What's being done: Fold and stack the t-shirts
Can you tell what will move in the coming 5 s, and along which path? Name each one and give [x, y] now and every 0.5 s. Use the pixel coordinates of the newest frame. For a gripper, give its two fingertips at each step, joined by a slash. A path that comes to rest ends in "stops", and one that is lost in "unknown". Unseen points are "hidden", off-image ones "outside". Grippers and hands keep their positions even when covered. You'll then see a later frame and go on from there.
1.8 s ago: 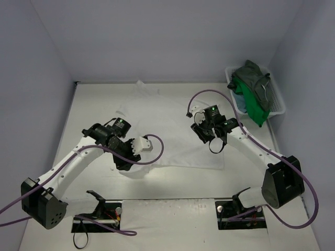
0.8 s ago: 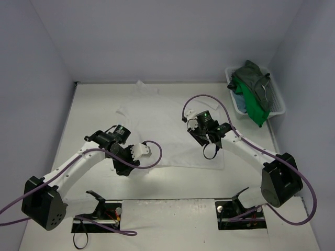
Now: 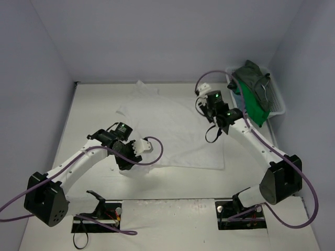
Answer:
left gripper: [120, 169]/[130, 168] [120, 169]/[130, 167] [120, 169]/[130, 168] [121, 169]/[130, 168] [121, 168]/[130, 168] [122, 168]/[130, 168] [123, 167]/[130, 169] [122, 169]/[127, 170] [118, 173]/[121, 173] [119, 171]/[124, 165] [123, 162]/[137, 146]
right gripper: [200, 106]/[210, 122] [225, 92]/[230, 111] [226, 103]/[232, 124] [221, 116]/[231, 136] [215, 126]/[228, 143] [208, 130]/[223, 146] [202, 134]/[218, 148] [198, 137]/[215, 150] [197, 137]/[215, 150] [193, 142]/[211, 153] [183, 152]/[204, 161]

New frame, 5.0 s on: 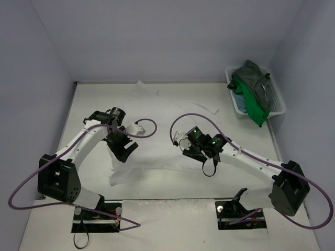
left gripper: [124, 162]/[138, 145] [118, 169]/[134, 153] [113, 174]/[132, 159] [115, 174]/[133, 159] [116, 173]/[134, 158] [117, 171]/[135, 156] [119, 174]/[137, 159] [121, 181]/[141, 171] [126, 183]/[145, 174] [132, 178]/[142, 172] [131, 171]/[133, 170]
right gripper: [183, 153]/[204, 161] [187, 164]/[209, 169] [189, 174]/[212, 176] [186, 177]/[208, 178] [184, 178]/[207, 179] [189, 177]/[211, 177] [192, 173]/[205, 173] [192, 171]/[196, 172] [191, 170]/[193, 172] [191, 169]/[193, 171] [192, 166]/[194, 168]

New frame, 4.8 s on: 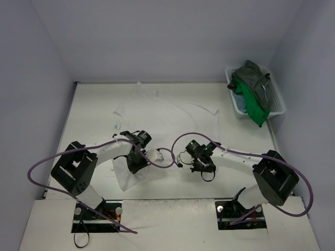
white t-shirt: [162, 135] [162, 134] [161, 133] [161, 131] [161, 128] [163, 126] [164, 125] [166, 124] [167, 123] [168, 122] [169, 121]
left gripper: [133, 173]/[135, 173] [129, 168]/[131, 168] [126, 164]/[128, 163] [124, 155]/[126, 155] [124, 141]/[126, 141] [128, 130]/[130, 130] [128, 124]/[130, 124] [129, 120]/[131, 120] [129, 120]/[132, 120] [129, 123]/[133, 122] [130, 125]/[134, 124]
right gripper: [191, 169]/[193, 170] [192, 163]/[194, 164] [194, 156]/[196, 158] [195, 149]/[196, 150] [195, 140]/[197, 141] [194, 132]/[196, 134] [195, 126]/[197, 127] [195, 123]/[196, 125] [195, 120]/[206, 127] [195, 115]/[210, 125] [196, 109]/[210, 122]

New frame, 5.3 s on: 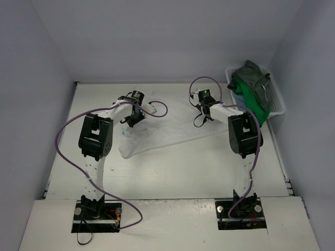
left gripper: [130, 127]/[135, 124] [129, 120]/[143, 109] [130, 107]/[143, 94] [130, 107]/[142, 93] [130, 107]/[142, 93] [130, 107]/[142, 93] [131, 110]/[142, 96] [131, 111]/[142, 98] [134, 106]/[144, 92] [136, 99]/[145, 84] [139, 92]/[147, 76]
right gripper: [197, 106]/[210, 120] [199, 96]/[210, 110] [201, 82]/[210, 96] [196, 91]/[206, 105] [196, 89]/[206, 103] [198, 87]/[206, 101] [201, 87]/[207, 99] [203, 94]/[210, 105] [204, 98]/[211, 109] [205, 101]/[212, 110] [206, 104]/[213, 112]

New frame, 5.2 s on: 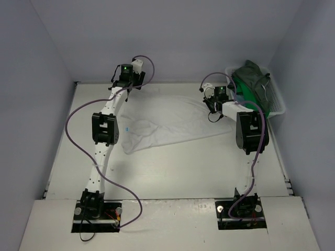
left gripper: [138, 89]/[145, 73] [139, 94]/[144, 78] [138, 92]/[140, 87] [137, 92]/[139, 90] [136, 91]/[138, 90] [137, 89]/[138, 87] [137, 88]/[139, 86] [137, 90]/[139, 89] [137, 93]/[139, 92] [139, 97]/[140, 96] [140, 102]/[141, 100]
right gripper: [207, 104]/[213, 112] [209, 107]/[213, 112] [211, 111]/[213, 113] [211, 112]/[213, 113] [212, 112]/[214, 114] [213, 112]/[215, 113] [213, 109]/[215, 111] [212, 108]/[214, 109] [213, 106]/[215, 108] [215, 106]/[217, 108] [217, 106]/[219, 107]

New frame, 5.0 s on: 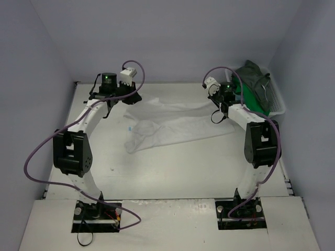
white t-shirt: [174, 122] [175, 126] [175, 130] [174, 132] [174, 134] [174, 135] [175, 135] [177, 135] [177, 132] [177, 130] [173, 129]
left gripper: [140, 101]/[141, 99] [142, 112]/[144, 111] [145, 125]/[146, 124] [143, 136]/[145, 135] [145, 145]/[147, 144] [146, 153]/[148, 152] [144, 155]/[146, 155] [144, 152]/[146, 152] [143, 148]/[145, 147] [139, 142]/[141, 141] [132, 133]/[135, 133]
right gripper: [217, 106]/[219, 107] [217, 107]/[219, 108] [213, 117]/[215, 118] [210, 121]/[212, 123] [210, 125]/[212, 127] [211, 128]/[213, 130] [212, 131]/[213, 132] [214, 131]/[216, 133] [216, 124]/[219, 127] [216, 118]/[228, 126] [212, 118]/[227, 128]

